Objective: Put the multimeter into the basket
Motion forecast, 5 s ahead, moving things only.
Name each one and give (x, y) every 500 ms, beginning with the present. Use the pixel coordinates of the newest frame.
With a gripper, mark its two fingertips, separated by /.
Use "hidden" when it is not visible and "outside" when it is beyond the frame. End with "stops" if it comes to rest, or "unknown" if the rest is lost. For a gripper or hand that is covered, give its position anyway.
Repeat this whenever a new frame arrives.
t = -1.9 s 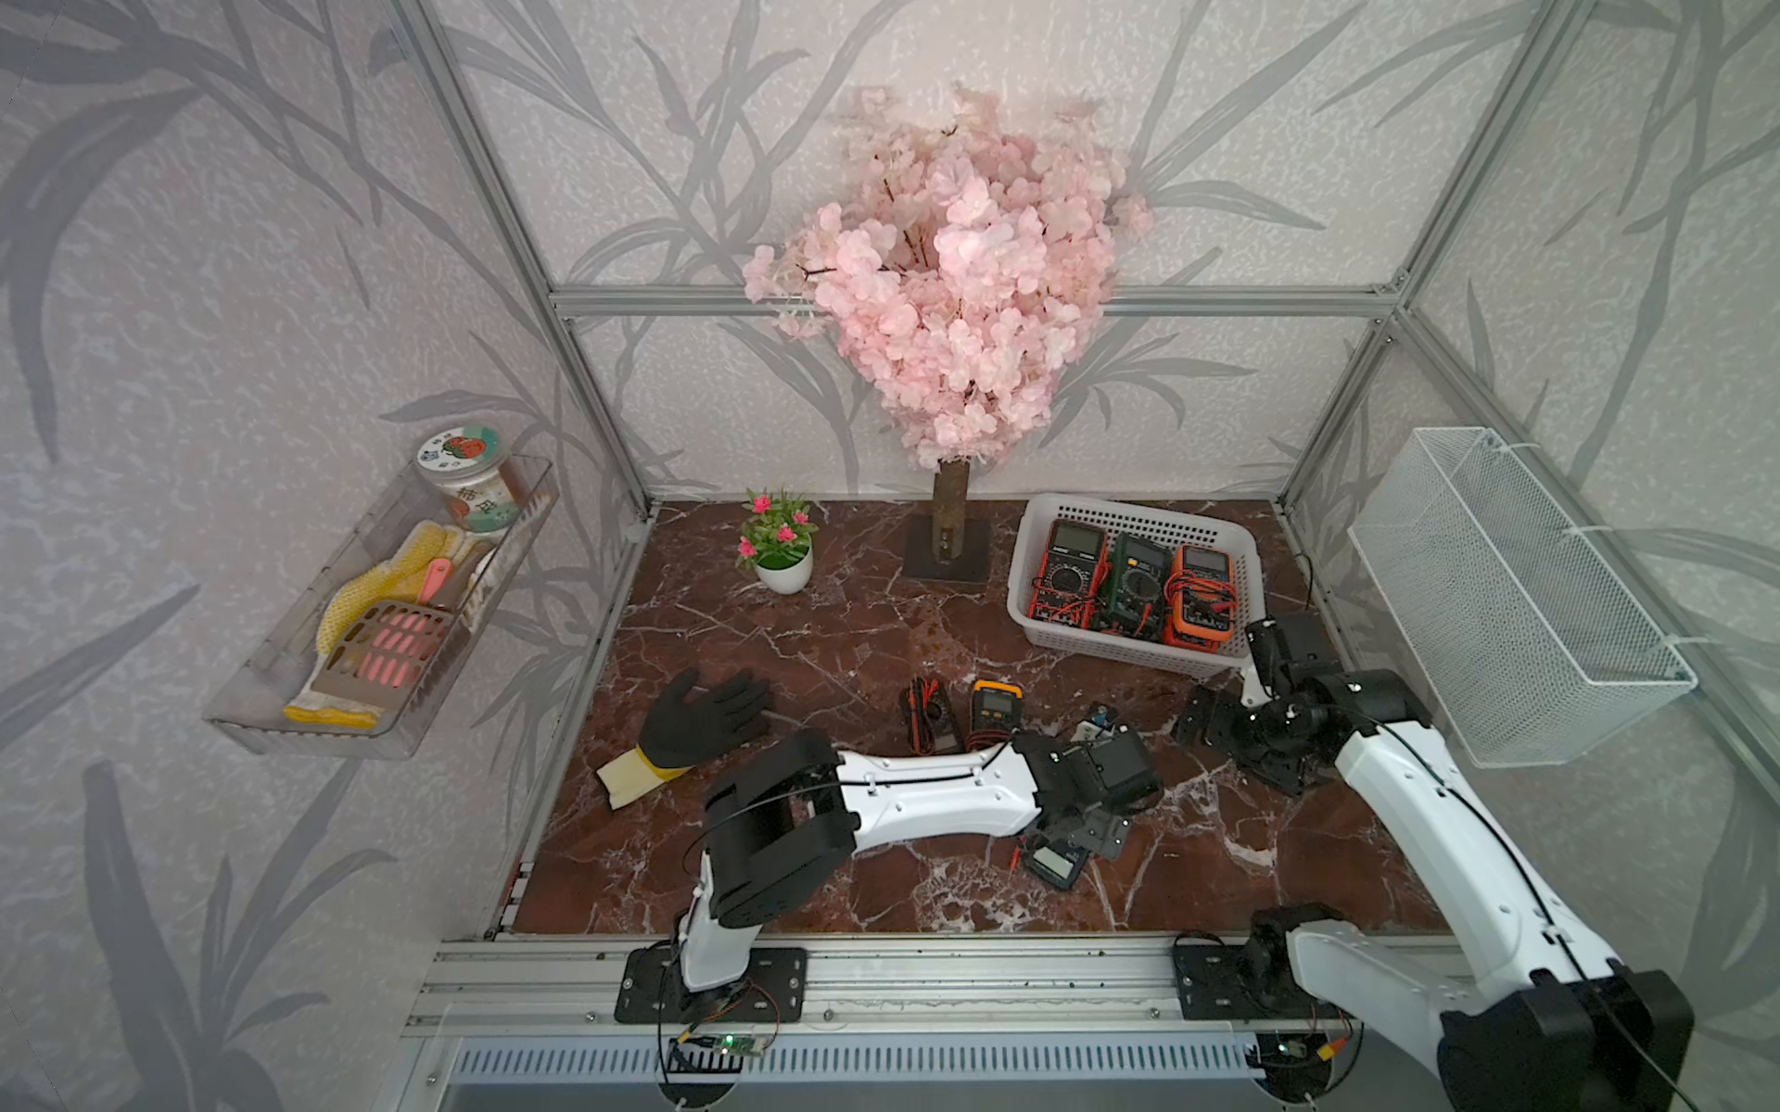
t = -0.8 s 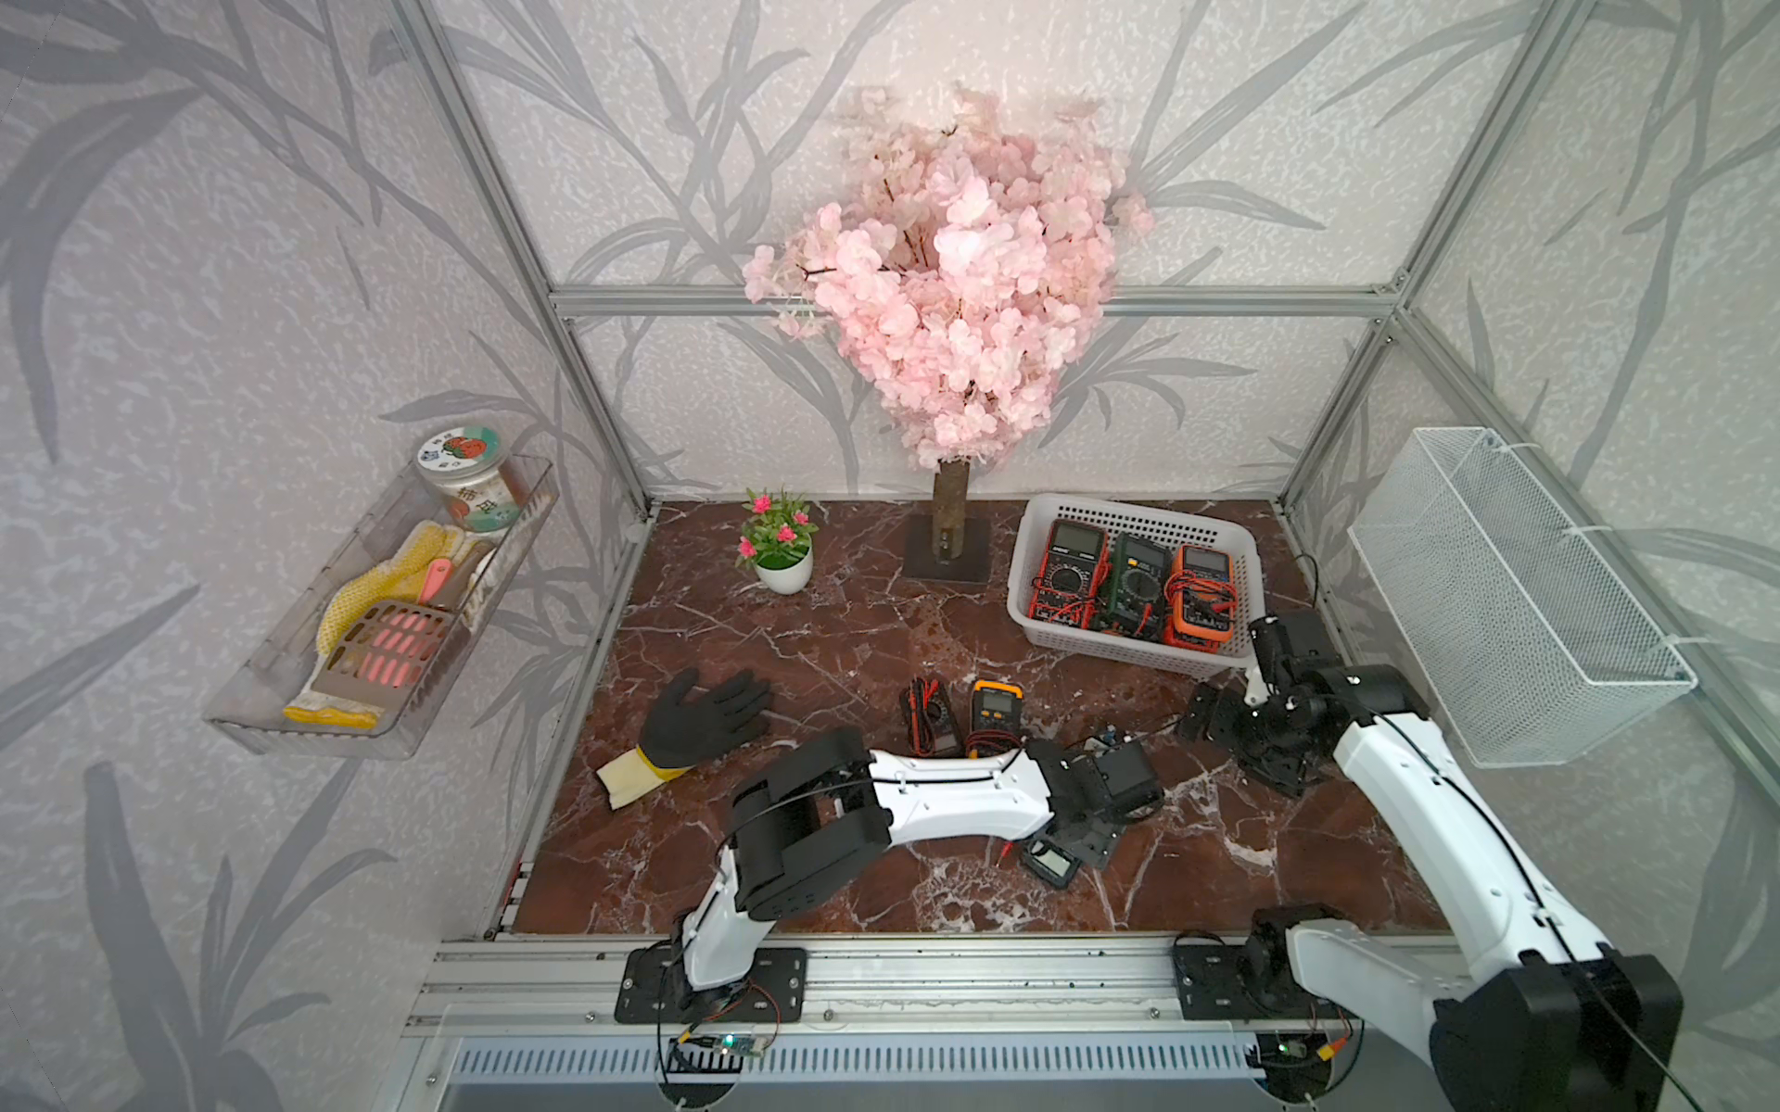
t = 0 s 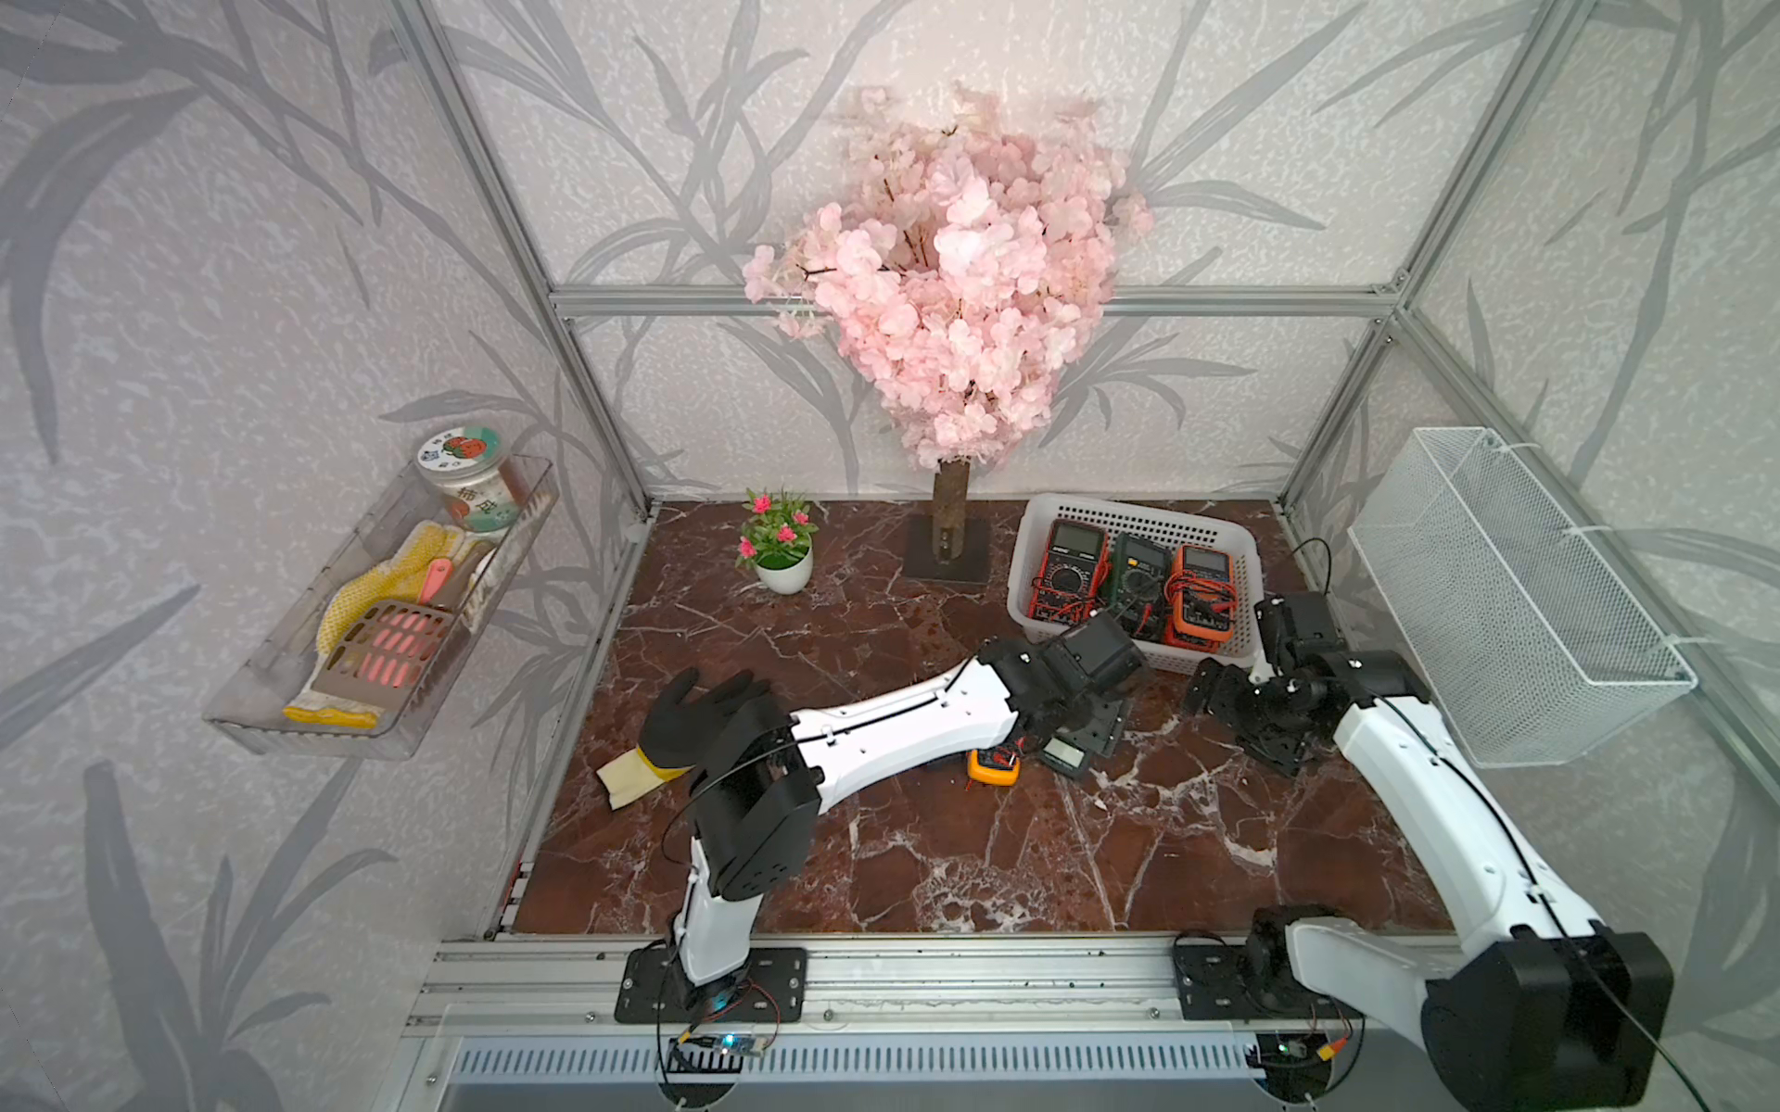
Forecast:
dark green multimeter: (1085, 728) (1099, 653) (1109, 588) (1129, 562) (1138, 565) (1138, 581) stops
left gripper: (1115, 737)/(1062, 712) (1129, 655)/(1076, 634) (1140, 583)/(1084, 571) (1158, 559)/(1104, 552) (1165, 562)/(1112, 555) (1167, 577)/(1112, 568) (1173, 581)/(1108, 570) (1158, 578)/(1095, 565) (1104, 609)/(1049, 592) (1062, 651)/(1004, 637) (1049, 684)/(987, 673)
right gripper: (1185, 706)/(1204, 667) (1191, 700)/(1208, 661) (1193, 698)/(1210, 659) (1193, 708)/(1210, 669) (1191, 712)/(1208, 673) (1189, 710)/(1207, 671) (1185, 709)/(1205, 670) (1181, 707)/(1203, 668) (1174, 703)/(1199, 664) (1171, 701)/(1196, 662) (1149, 703)/(1176, 664)

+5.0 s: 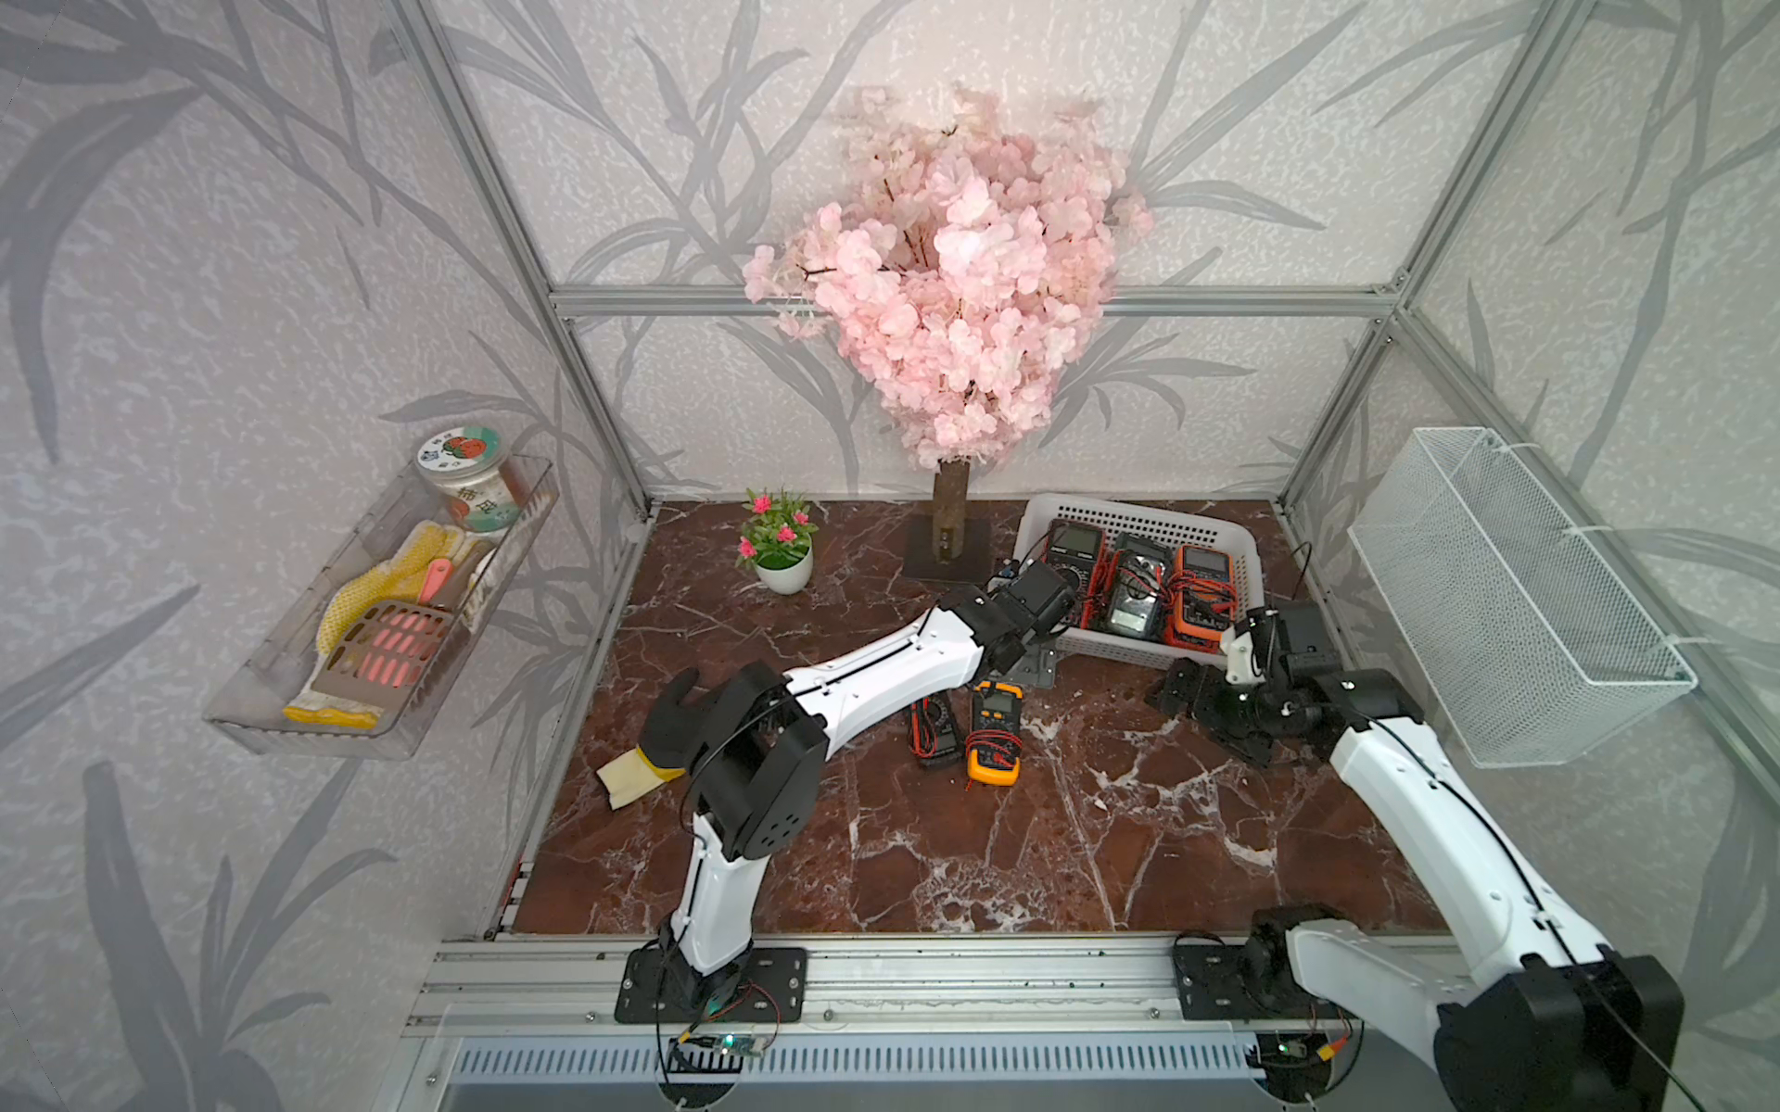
yellow multimeter: (993, 731) (993, 731) (993, 731) (993, 731) (993, 731) (1013, 707) (1034, 669) (1054, 600) (1065, 570) stops
left gripper: (1049, 684)/(987, 673) (1041, 711)/(973, 702) (1035, 724)/(966, 718) (1027, 730)/(967, 725) (1024, 729)/(968, 723) (1044, 702)/(988, 696) (1066, 664)/(1008, 656) (1087, 595)/(1029, 587) (1096, 564)/(1040, 556) stops

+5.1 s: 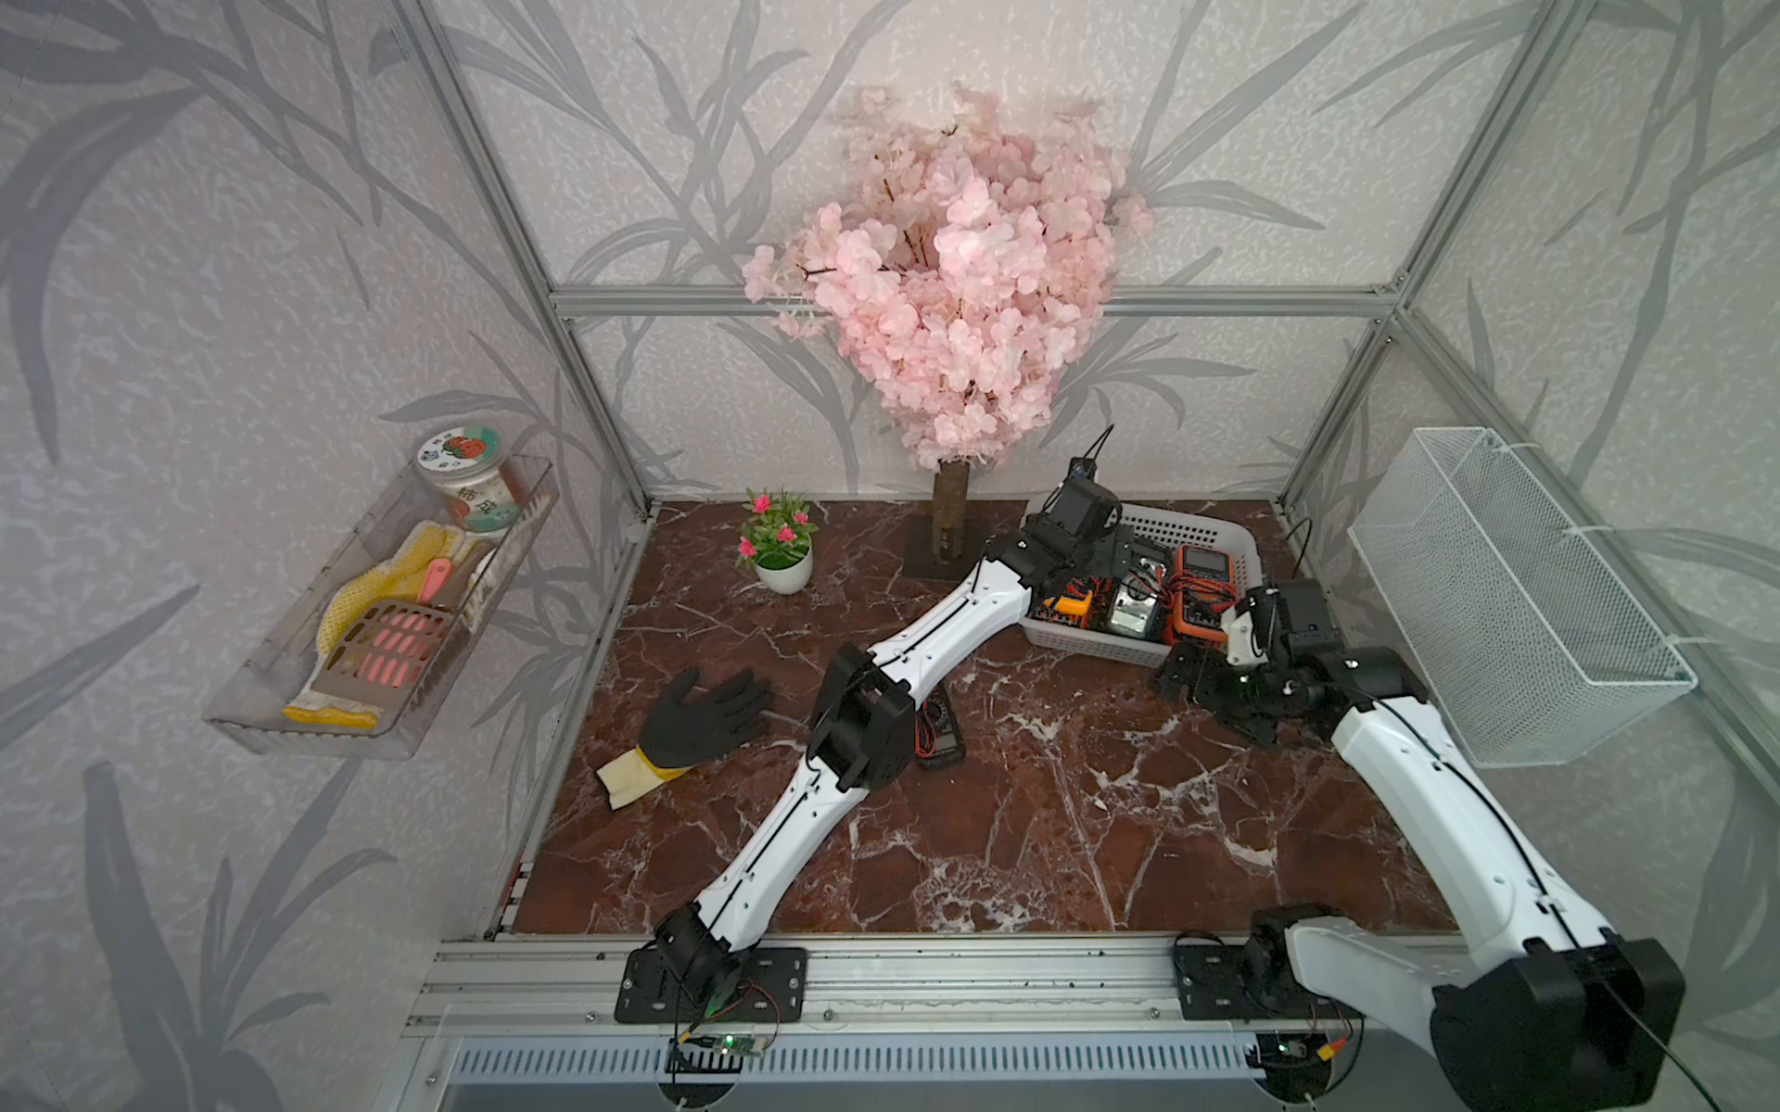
left gripper: (1104, 570)/(1049, 562) (1109, 570)/(1043, 562) (1099, 575)/(1037, 564) (1020, 659)/(974, 638) (946, 693)/(905, 668) (874, 705)/(835, 682) (826, 720)/(787, 695) stops
right gripper: (1154, 684)/(1179, 645) (1154, 681)/(1179, 642) (1149, 681)/(1174, 642) (1093, 699)/(1111, 657) (1032, 708)/(1045, 664) (980, 694)/(992, 652) (935, 706)/(949, 668) (903, 699)/(952, 688) (896, 720)/(960, 709) stops

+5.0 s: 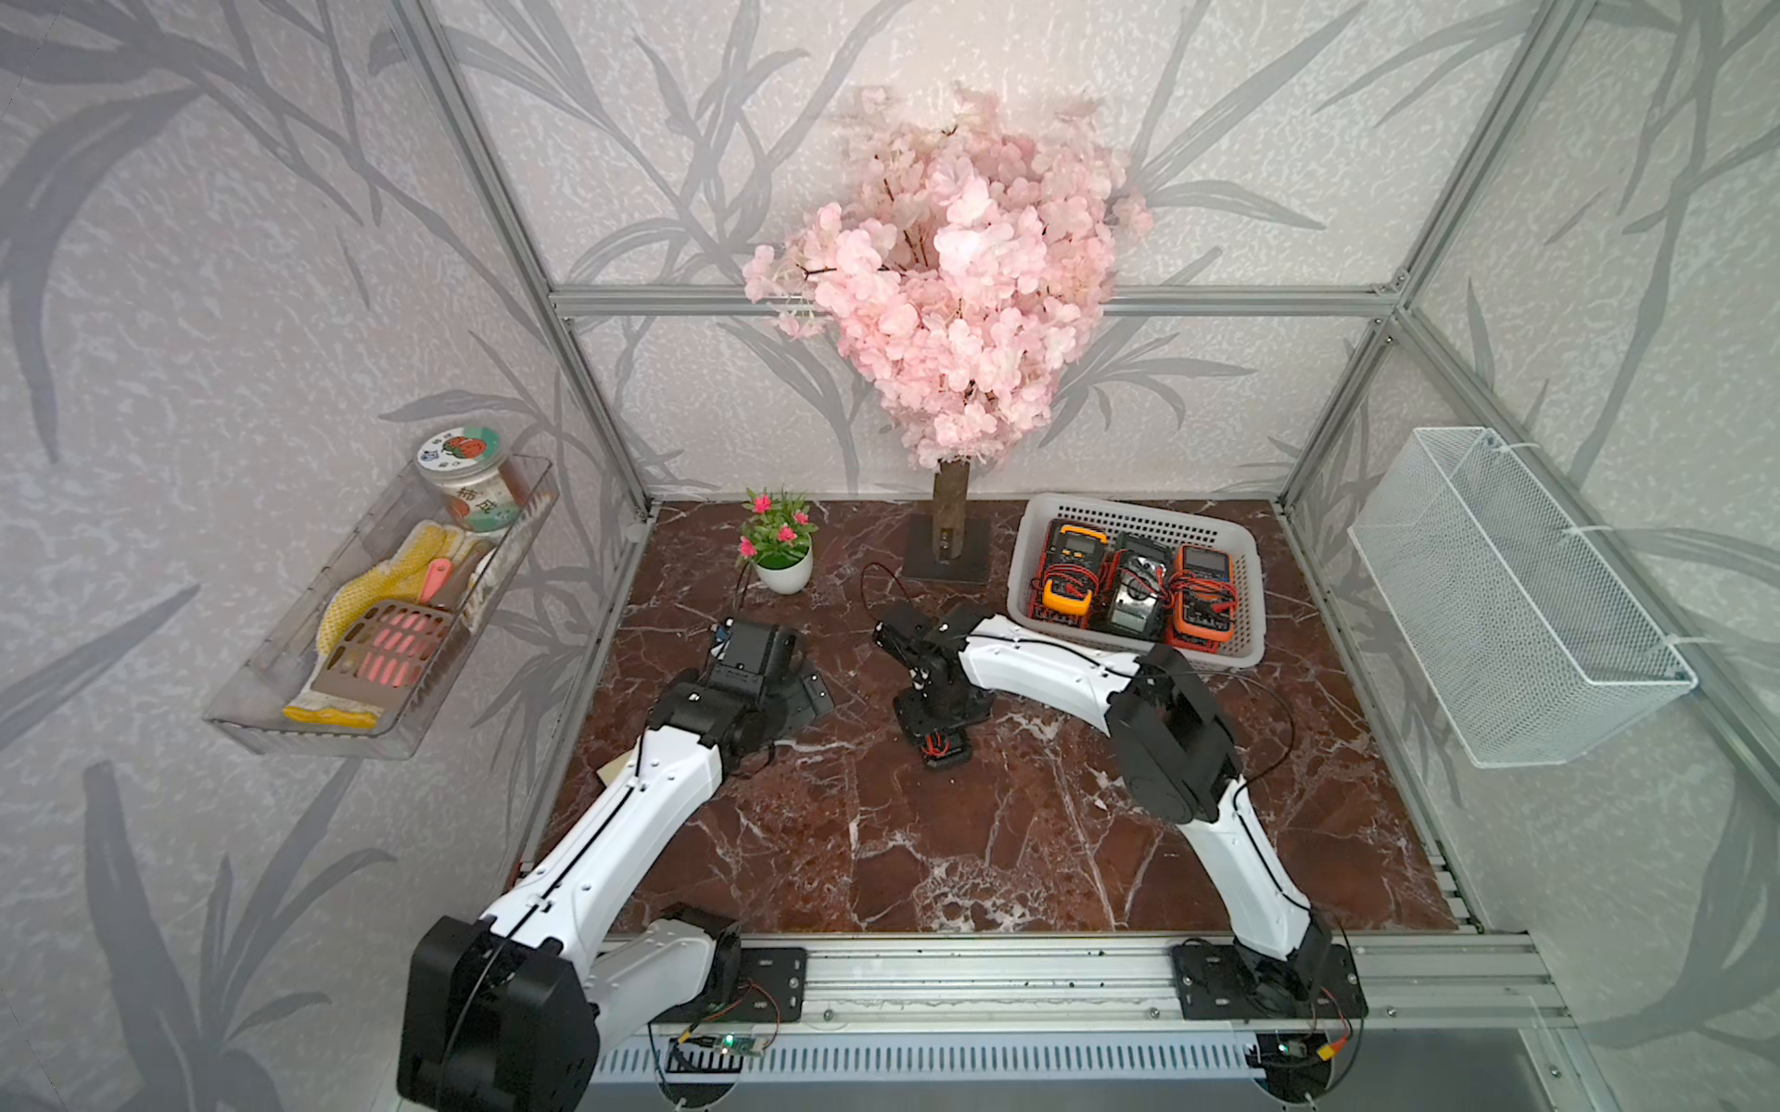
small black multimeter with red leads: (937, 723) (952, 702) (1005, 653) (1097, 611) (1190, 588) (1204, 575) (1204, 573) (1201, 573) (1201, 572) stops
left gripper: (826, 714)/(790, 689) (846, 683)/(813, 655) (873, 640)/(843, 609) (928, 622)/(900, 589) (942, 620)/(914, 584) (943, 623)/(915, 587) (943, 625)/(915, 589) (945, 625)/(918, 589) (942, 618)/(917, 581) (923, 600)/(901, 562) (887, 586)/(862, 552)
right gripper: (907, 726)/(962, 714) (924, 702)/(980, 691) (980, 653)/(1033, 645) (1072, 613)/(1125, 609) (1165, 583)/(1218, 591) (1182, 567)/(1232, 575) (1179, 564)/(1230, 573) (1173, 559)/(1234, 571) (1169, 543)/(1232, 556) (1170, 543)/(1222, 555) (1173, 577)/(1209, 587)

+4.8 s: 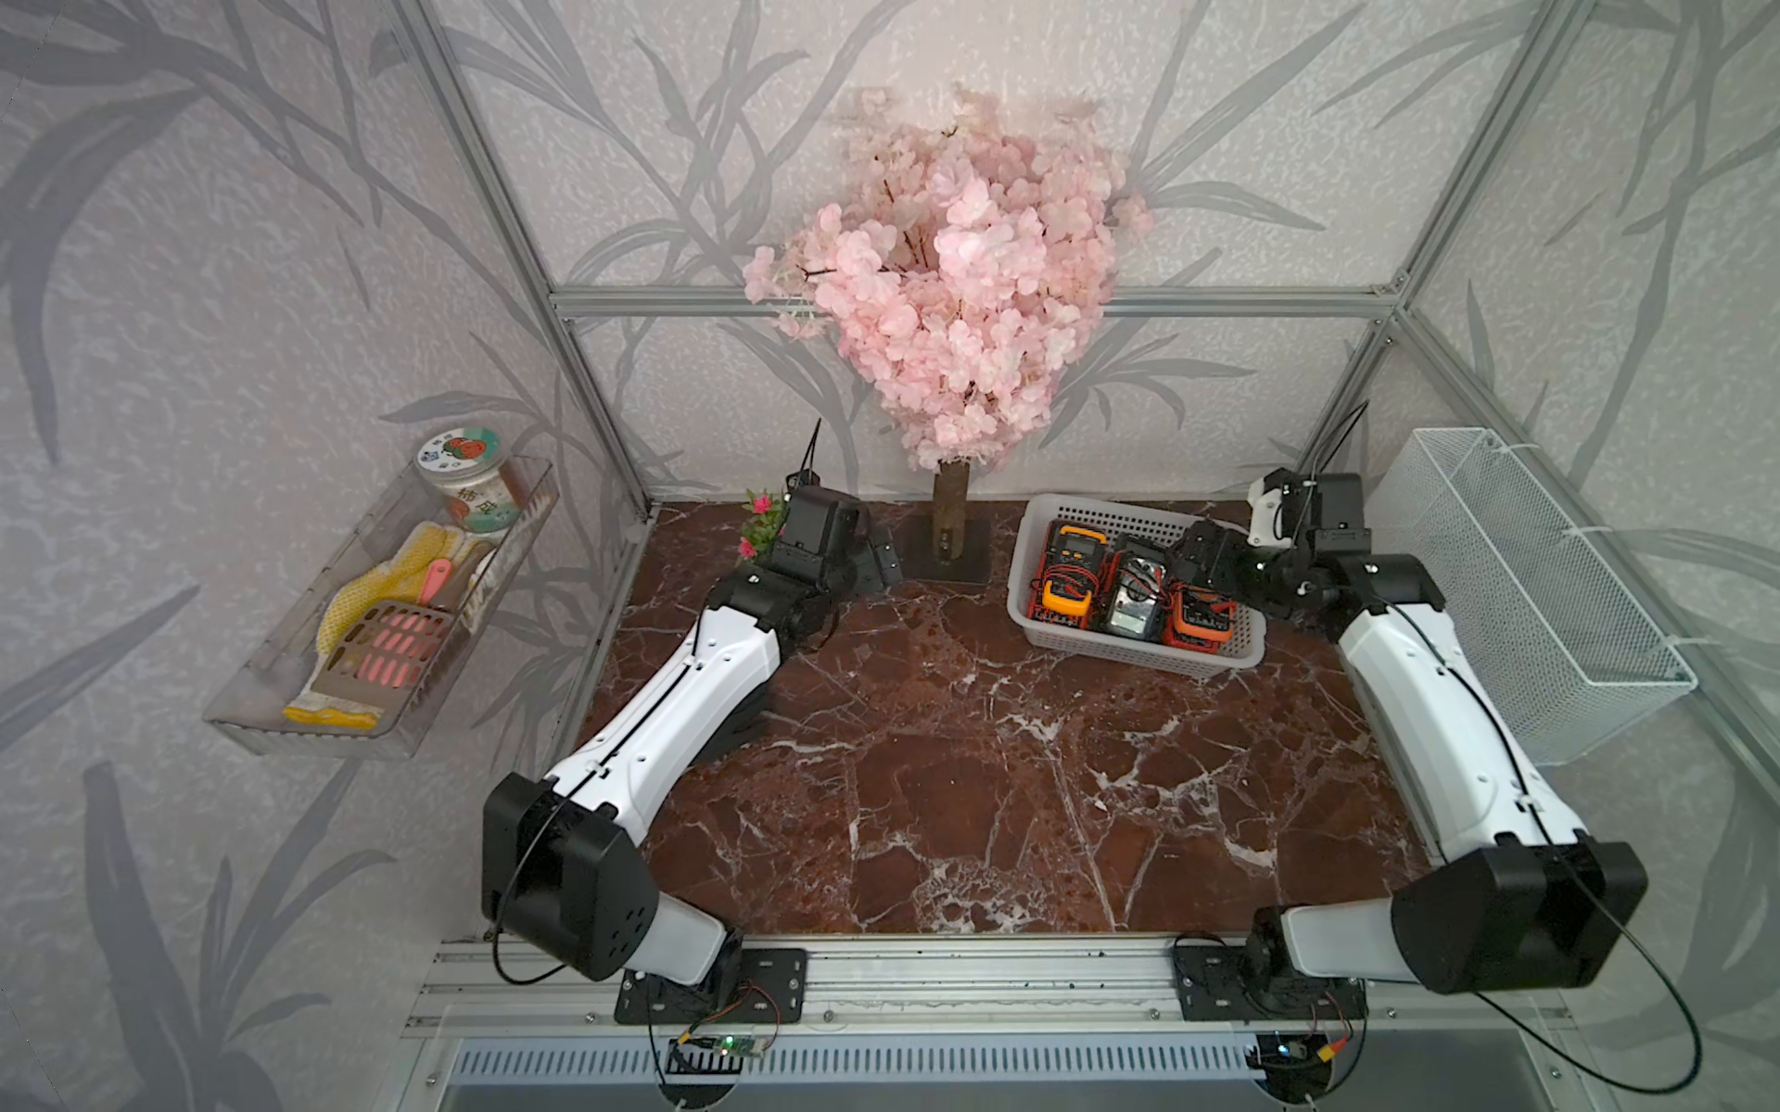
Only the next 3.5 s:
left gripper: (896, 584)/(873, 548) (871, 589)/(840, 562) (781, 645)/(745, 625) (712, 694)/(675, 680) (688, 721)/(651, 707) (700, 703)/(664, 692) stops
right gripper: (1168, 567)/(1207, 575) (1182, 598)/(1213, 609) (1172, 639)/(1205, 653) (1174, 666)/(1208, 680) stops

